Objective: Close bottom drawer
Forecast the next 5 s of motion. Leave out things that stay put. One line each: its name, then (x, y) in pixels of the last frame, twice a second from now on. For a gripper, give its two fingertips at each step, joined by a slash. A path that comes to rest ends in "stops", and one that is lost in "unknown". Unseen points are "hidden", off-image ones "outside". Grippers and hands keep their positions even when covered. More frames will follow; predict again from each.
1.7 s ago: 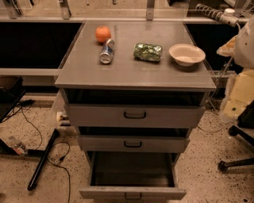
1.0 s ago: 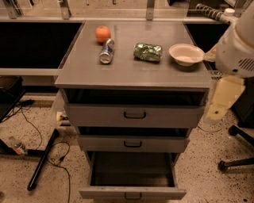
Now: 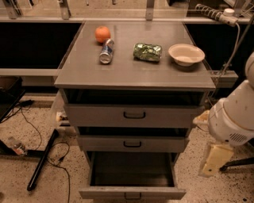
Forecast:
robot gripper with yellow fingers: (193, 121)/(204, 176) (193, 131)/(200, 167) (193, 141)/(197, 158) (191, 150)/(192, 155) (184, 159)/(185, 164) (178, 170)/(179, 174) (176, 176)/(177, 180) (175, 179)/(176, 182) (175, 180)/(175, 183) (171, 179)/(171, 182) (175, 181)/(175, 184)

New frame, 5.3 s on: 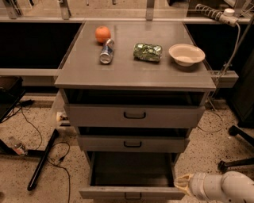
robot gripper with yellow fingers: (174, 181)/(174, 184) (170, 182)/(170, 185) (164, 183)/(164, 186) (163, 183)/(163, 187) (166, 181)/(166, 184) (164, 183)/(164, 186) (160, 189)/(160, 193) (157, 196)/(157, 200) (156, 197)/(156, 201) (156, 194)/(156, 198) (156, 192)/(156, 195)

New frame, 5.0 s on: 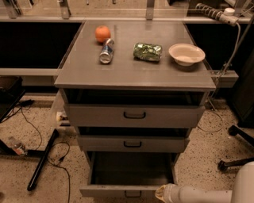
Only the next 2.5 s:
grey drawer with black handle: (133, 174) (133, 169) (133, 164) (132, 162) (133, 158) (133, 153)
robot gripper with yellow fingers: (156, 192)/(156, 195) (156, 191)/(156, 194) (156, 190)/(156, 194) (156, 178)/(153, 200) (158, 168)/(153, 196) (160, 162)/(154, 190)

